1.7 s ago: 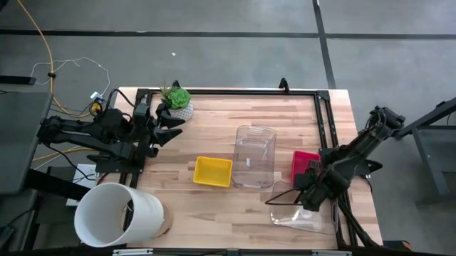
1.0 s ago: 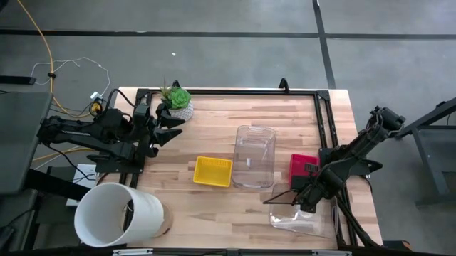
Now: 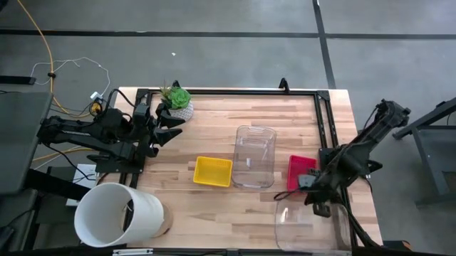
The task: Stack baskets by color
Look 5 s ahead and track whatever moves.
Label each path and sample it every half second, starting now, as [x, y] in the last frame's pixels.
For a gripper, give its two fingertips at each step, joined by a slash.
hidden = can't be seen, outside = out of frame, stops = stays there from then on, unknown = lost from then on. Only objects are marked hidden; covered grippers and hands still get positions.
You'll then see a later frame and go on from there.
clear plastic lid: [312, 225] [289, 198] [267, 172] [249, 151] [254, 151] [258, 151] [259, 152] stops
robot's right gripper: [306, 203]/[306, 202] [288, 193]/[288, 193] [266, 141]/[266, 141] [271, 146]/[271, 146] [278, 150]/[278, 150] [280, 149]/[280, 149] [280, 150]/[280, 150] [274, 148]/[280, 148] [288, 144]/[293, 141] [294, 149]/[296, 144] [275, 135]/[274, 132]

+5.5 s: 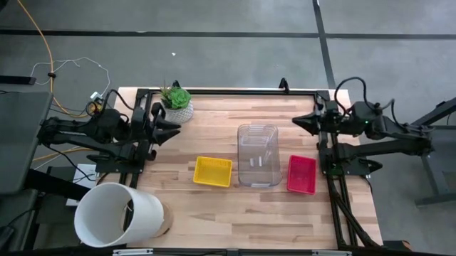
robot's left gripper: [181, 125]/[180, 130] [180, 127]/[180, 127] [166, 127]/[166, 127] [164, 139]/[164, 139] [175, 148]/[175, 148] [179, 148]/[179, 148] stops
robot's right gripper: [291, 121]/[291, 120] [291, 123]/[291, 123] [290, 126]/[290, 126] [290, 127]/[290, 127] [290, 126]/[290, 126] [290, 130]/[290, 130] [297, 133]/[297, 133] [295, 144]/[295, 144] [290, 142]/[290, 142] [286, 148]/[286, 148] [286, 148]/[286, 148]

